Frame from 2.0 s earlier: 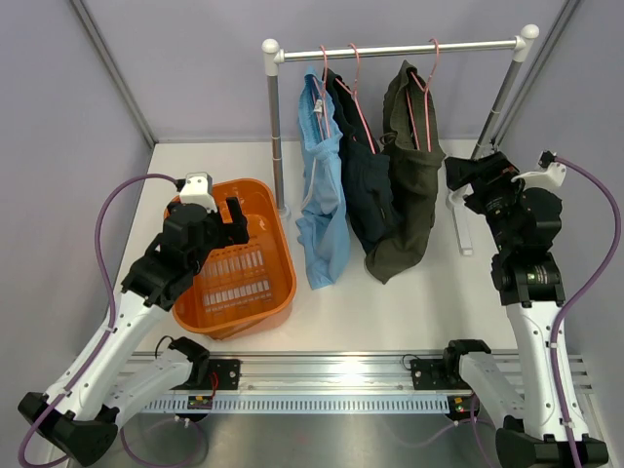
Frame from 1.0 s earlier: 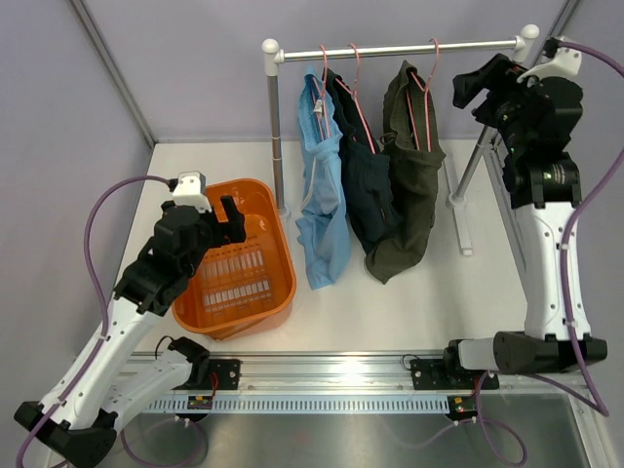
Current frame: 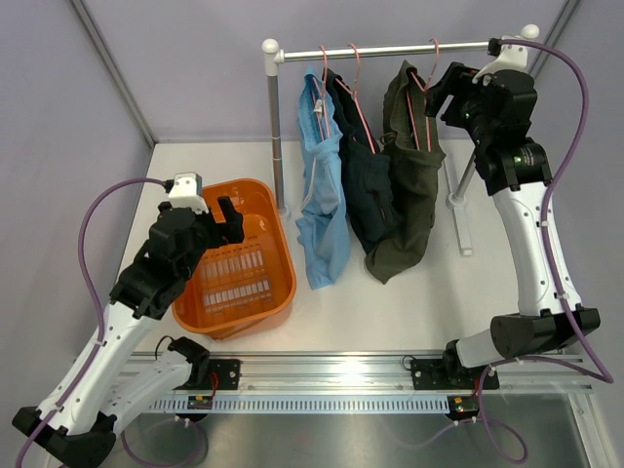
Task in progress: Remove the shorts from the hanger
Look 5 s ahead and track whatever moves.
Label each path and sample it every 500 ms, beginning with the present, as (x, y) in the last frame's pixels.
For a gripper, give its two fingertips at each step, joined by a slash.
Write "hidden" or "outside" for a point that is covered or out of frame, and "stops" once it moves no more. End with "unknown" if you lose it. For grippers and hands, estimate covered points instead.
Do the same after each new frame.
olive green shorts: (408, 177) (408, 177) (408, 177) (412, 177) (409, 177) (411, 181) (418, 192) (439, 220) (447, 257) (450, 289) (454, 305)
dark navy shorts: (365, 168) (365, 168) (365, 168) (365, 168) (365, 168) (365, 169) (367, 174) (369, 180) (367, 184) stops
pink wire hanger: (422, 110) (422, 110) (422, 110) (427, 109) (425, 109) (427, 112) (441, 126) (463, 150) (464, 196) (468, 239) (475, 254)
white and silver clothes rack: (400, 139) (400, 139) (400, 139) (400, 139) (400, 139) (403, 142) (412, 152) (416, 156) stops
robot's left gripper: (203, 218)/(241, 215) (203, 218)/(241, 215) (203, 218)/(240, 215) (203, 218)/(240, 215) (203, 218)/(240, 215) (203, 218)/(240, 215) (203, 218)/(241, 215) (212, 213)/(249, 213) (241, 203)/(276, 209) (340, 184)/(379, 204) (400, 204)/(440, 229)
robot's right gripper: (428, 92)/(458, 98) (416, 88)/(447, 92) (413, 85)/(436, 86) (422, 78)/(431, 79) (419, 82)/(430, 82) (424, 83)/(424, 83) (435, 87)/(435, 87) (465, 119)/(465, 119) (459, 157)/(459, 157) (462, 204)/(462, 204) (464, 219)/(464, 219)

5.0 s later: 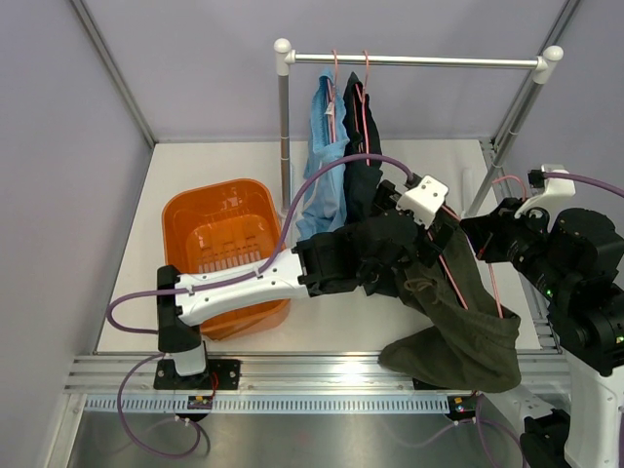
olive green shorts: (454, 306) (458, 310) (458, 312) (459, 306) (460, 301) (439, 350) (325, 294) (231, 173) (223, 193) (244, 230) (243, 250)
pink wire hanger: (476, 255) (480, 259) (480, 261) (479, 253) (478, 245) (469, 242) (461, 200) (462, 197) (461, 199) (460, 202) (455, 188)
robot's left gripper: (401, 205)/(440, 230) (412, 208)/(436, 223) (418, 211)/(420, 212) (396, 174)/(398, 175) (398, 178)/(399, 179) (436, 300)/(436, 302) (352, 242)/(353, 244) (143, 38)/(147, 39) (173, 64)/(176, 64) (211, 178)/(223, 176) (219, 217)/(256, 214)
robot's right gripper: (464, 220)/(464, 220) (465, 223)/(465, 223) (469, 224)/(469, 224) (468, 222)/(468, 222) (478, 222)/(478, 222) (469, 197)/(469, 197) (462, 151)/(462, 151) (464, 148)/(464, 148) (462, 151)/(462, 151) (458, 156)/(458, 156) (446, 148)/(446, 148)

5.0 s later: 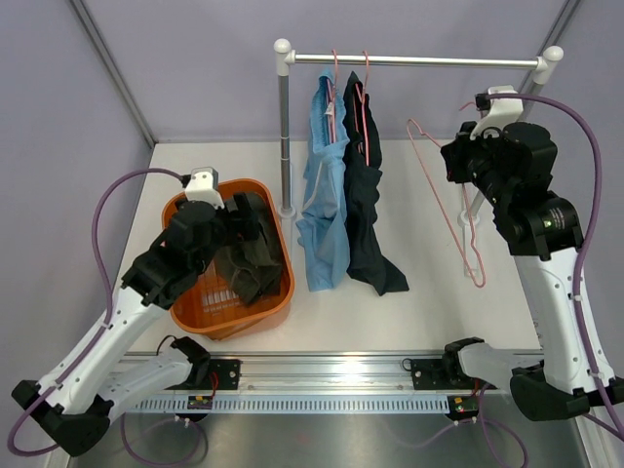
pink wire hanger: (455, 191) (453, 147) (451, 124) (452, 128) (458, 131) (453, 125) stops
robot's right gripper: (446, 148)/(446, 148) (446, 105)/(446, 105) (441, 86)/(441, 86) (444, 94)/(444, 94) (451, 98)/(453, 98) (451, 101)/(479, 103) (438, 108)/(471, 109) (357, 122)/(386, 120) (355, 102)/(385, 101) (353, 98)/(381, 96) (354, 97)/(379, 95)

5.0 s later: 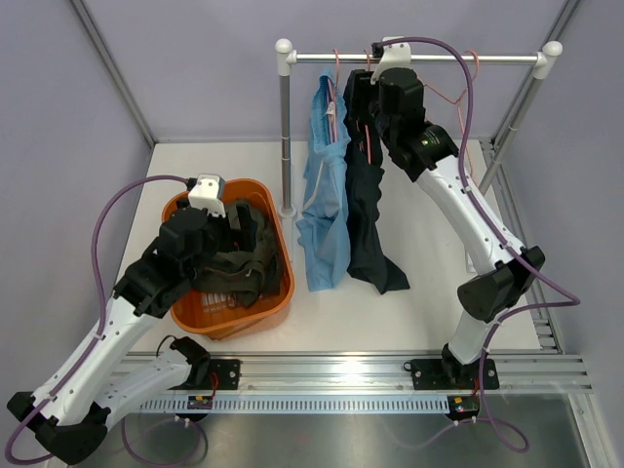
dark navy shorts: (367, 189) (373, 188) (380, 182) (397, 211) (416, 268) (419, 280) (419, 281) (419, 281) (419, 279) (422, 284) (422, 325)
pink wire hanger: (365, 119) (374, 117) (393, 115) (420, 150) (444, 210) (446, 226) (446, 228) (446, 228) (442, 227) (440, 225) (434, 218)
robot's left gripper: (218, 218)/(256, 222) (218, 218)/(256, 222) (218, 218)/(256, 222) (228, 215)/(265, 221) (318, 185)/(354, 202) (390, 190)/(428, 207) (396, 187)/(434, 203) (409, 192)/(415, 194) (387, 169)/(387, 169) (384, 170)/(385, 170) (398, 236)/(399, 236)
robot's right gripper: (354, 97)/(377, 95) (364, 97)/(364, 97) (387, 88)/(387, 88) (420, 132)/(420, 132) (441, 189)/(441, 189) (442, 200)/(442, 200) (439, 199)/(439, 199) (439, 200)/(439, 200) (437, 201)/(437, 201) (439, 203)/(439, 203) (441, 190)/(441, 190)

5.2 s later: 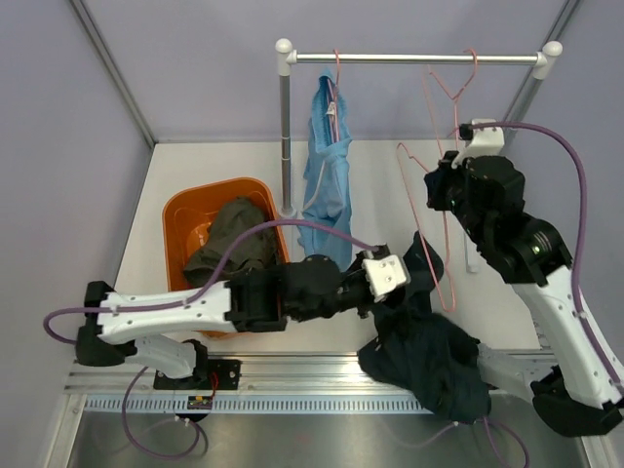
dark navy shorts: (422, 341) (302, 262) (221, 201) (221, 216) (234, 250) (236, 252) (237, 252) (238, 252) (240, 252) (228, 246) (219, 247)
pink wire hanger: (432, 214) (421, 193) (425, 190) (425, 191) (422, 197) (423, 195) (425, 184) (433, 166) (436, 152) (434, 145) (435, 139)
robot's left gripper: (404, 276)/(404, 277) (278, 165)/(279, 166) (145, 79)/(146, 79) (142, 83)/(145, 83) (203, 198)/(205, 197) (233, 248)/(255, 228) (215, 228)/(245, 215) (222, 261)/(252, 254) (238, 271)/(251, 268) (219, 253)/(219, 253) (179, 245)/(188, 241)
robot's right gripper: (429, 176)/(429, 176) (419, 153)/(419, 153) (424, 153)/(424, 153) (424, 154)/(424, 154) (420, 160)/(420, 160) (420, 160)/(420, 160) (422, 147)/(422, 147) (438, 126)/(438, 126) (427, 115)/(427, 115) (426, 112)/(426, 112) (429, 107)/(429, 107)

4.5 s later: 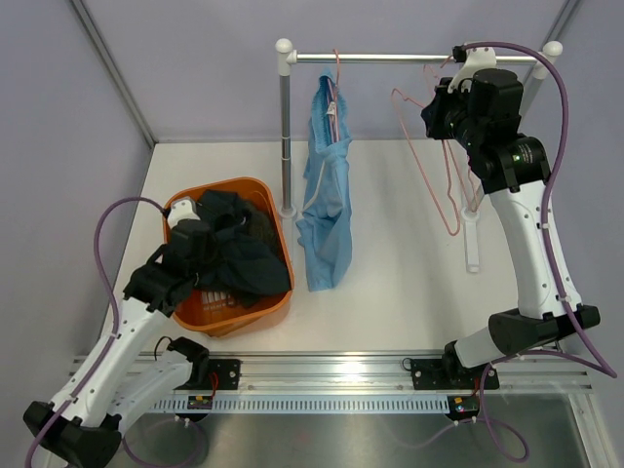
pink wire hanger: (434, 145) (435, 139) (433, 134) (429, 121) (423, 115) (423, 122) (421, 122) (417, 120) (414, 120) stops
robot's left gripper: (215, 250)/(215, 250) (178, 244)/(188, 240) (169, 242)/(196, 232) (172, 242)/(209, 230) (175, 241)/(212, 230) (178, 242)/(215, 231) (180, 242)/(217, 232) stops
robot's right gripper: (426, 112)/(426, 112) (428, 107)/(428, 107) (423, 106)/(423, 106) (422, 87)/(422, 87) (408, 90)/(408, 90) (406, 102)/(406, 102) (409, 103)/(420, 103) (418, 96)/(442, 95) (348, 108)/(374, 102) (328, 100)/(356, 95) (320, 101)/(344, 97)

